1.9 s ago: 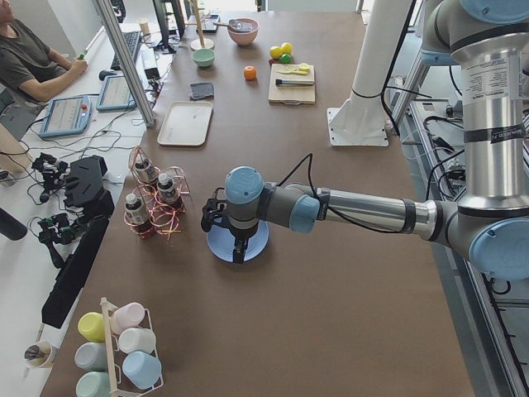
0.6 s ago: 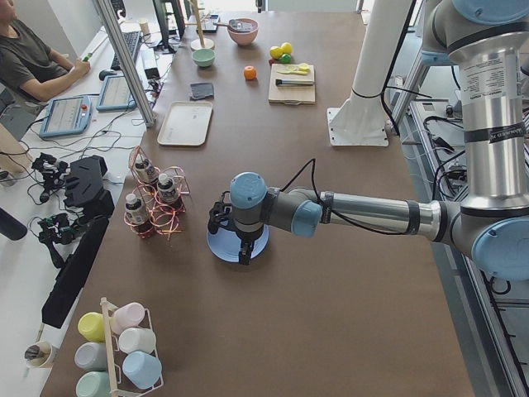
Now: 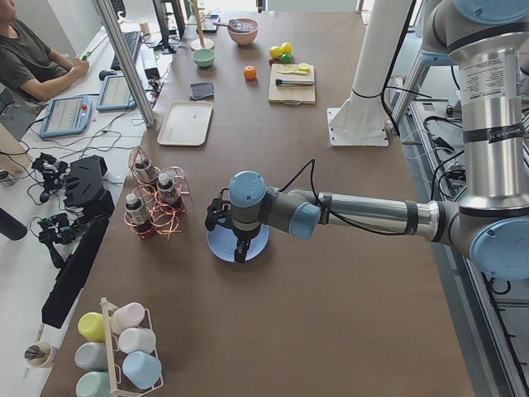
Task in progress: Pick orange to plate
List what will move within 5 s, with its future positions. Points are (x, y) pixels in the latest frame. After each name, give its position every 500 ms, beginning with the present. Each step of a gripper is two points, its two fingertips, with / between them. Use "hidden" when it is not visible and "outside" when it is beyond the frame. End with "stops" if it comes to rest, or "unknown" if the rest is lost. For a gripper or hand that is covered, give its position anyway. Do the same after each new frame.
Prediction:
blue plate: (237, 235) (237, 235) (237, 235) (237, 235) (237, 235) (237, 235) (237, 235) (238, 234) (239, 230) (242, 203) (247, 154)
left gripper: (240, 262)/(241, 257) (241, 267)/(242, 261) (240, 269)/(241, 263) (240, 271)/(241, 265) (237, 273)/(238, 265) (233, 274)/(235, 265) (231, 274)/(233, 264) (231, 272)/(233, 262) (231, 267)/(233, 257) (235, 234)/(236, 225) (242, 177)/(243, 171)

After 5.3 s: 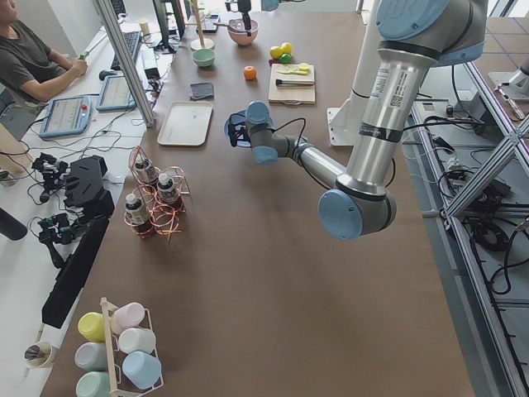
blue plate: (249, 128) (257, 122) (260, 120) stops
orange: (250, 73) (250, 73) (250, 73) (250, 73) (250, 73) (253, 77) (257, 87) (267, 114) (266, 117) stops
left gripper: (246, 147)/(247, 142) (258, 139)/(258, 135) (263, 139)/(263, 134) (264, 142)/(264, 136) (266, 146)/(266, 139) (257, 152)/(257, 146) (246, 161)/(247, 156) (237, 180)/(238, 174) (237, 181)/(237, 176) (226, 197)/(227, 191) (211, 219)/(213, 213)
right gripper: (249, 36)/(249, 32) (248, 49)/(248, 45) (248, 59)/(248, 54) (249, 67)/(249, 62) (250, 76)/(249, 70) (252, 81)/(253, 75) (255, 90)/(258, 84) (262, 116)/(269, 110) (261, 121)/(269, 114) (256, 100)/(263, 93) (249, 67)/(254, 60)

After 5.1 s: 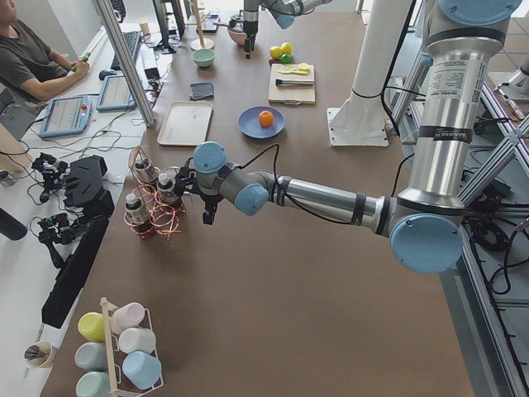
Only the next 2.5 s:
left gripper: (207, 224)/(209, 218) (211, 248)/(212, 241) (215, 271)/(216, 264) (218, 295)/(219, 288) (222, 294)/(224, 287) (226, 292)/(228, 285)

